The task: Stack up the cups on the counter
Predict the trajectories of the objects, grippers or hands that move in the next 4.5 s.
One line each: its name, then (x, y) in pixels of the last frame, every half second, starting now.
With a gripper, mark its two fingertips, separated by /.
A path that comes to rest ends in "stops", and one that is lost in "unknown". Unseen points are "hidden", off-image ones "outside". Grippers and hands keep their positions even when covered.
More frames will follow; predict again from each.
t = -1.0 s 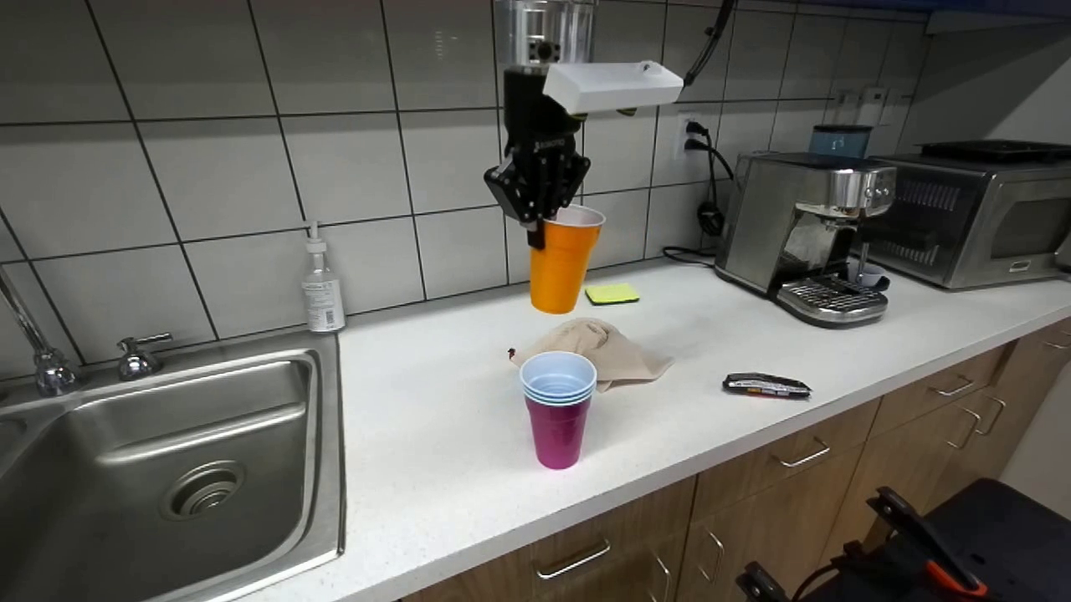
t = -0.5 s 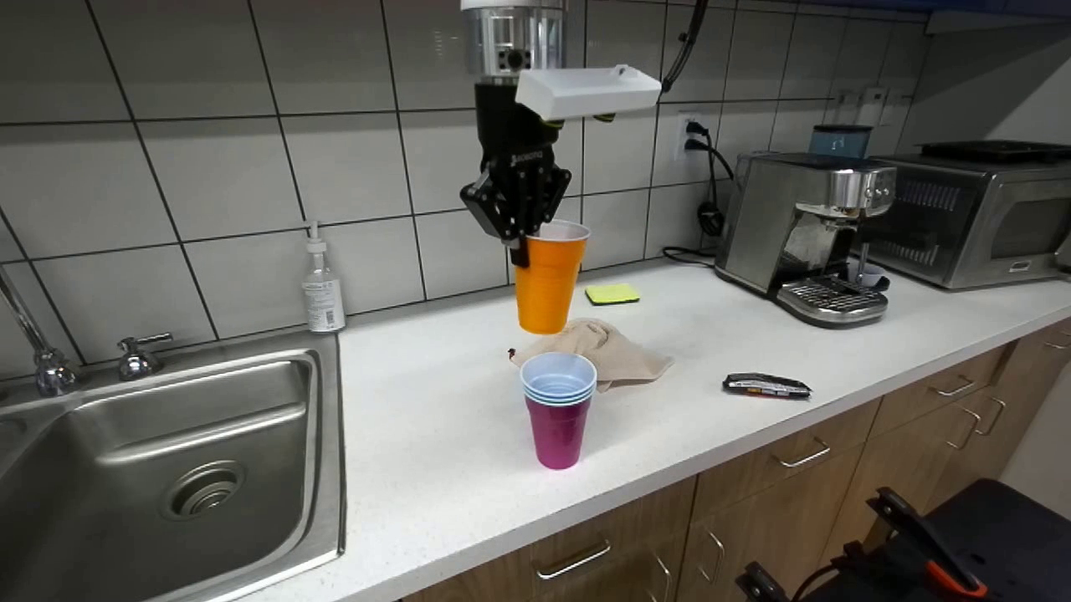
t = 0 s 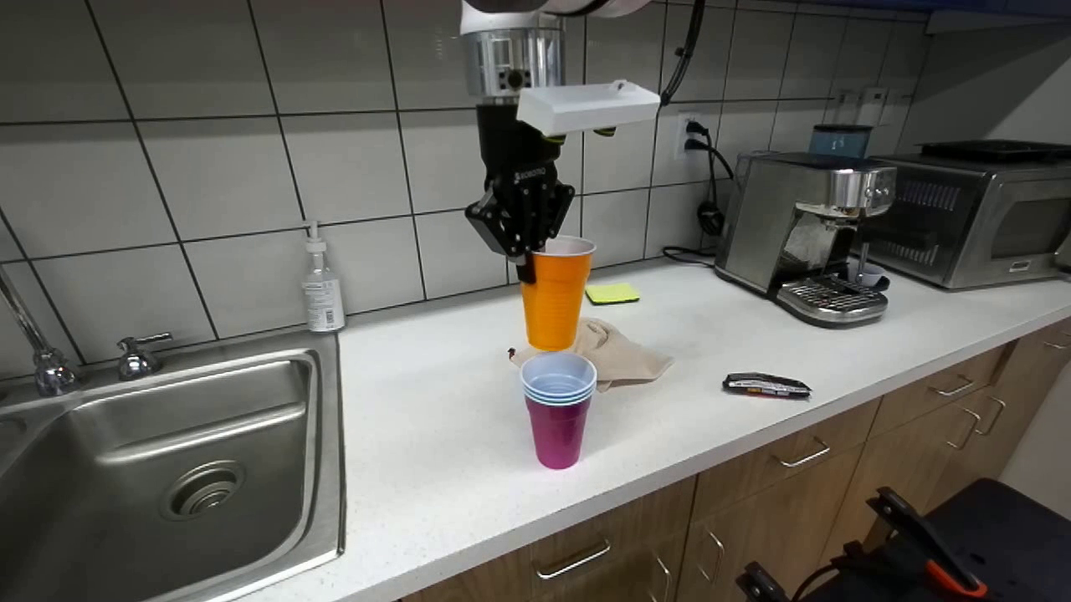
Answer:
orange plastic cup: (556, 293) (564, 307) (562, 321) (564, 332) (563, 340) (560, 353) (560, 377) (559, 401) stops
gripper: (530, 280)/(528, 281) (539, 295)/(536, 296) (538, 308)/(535, 310) (538, 321)/(536, 323) (538, 329)/(535, 330) (534, 335)/(532, 337) (535, 341)/(528, 345) (548, 326)/(511, 348) (554, 311)/(501, 340) (559, 287)/(504, 312)

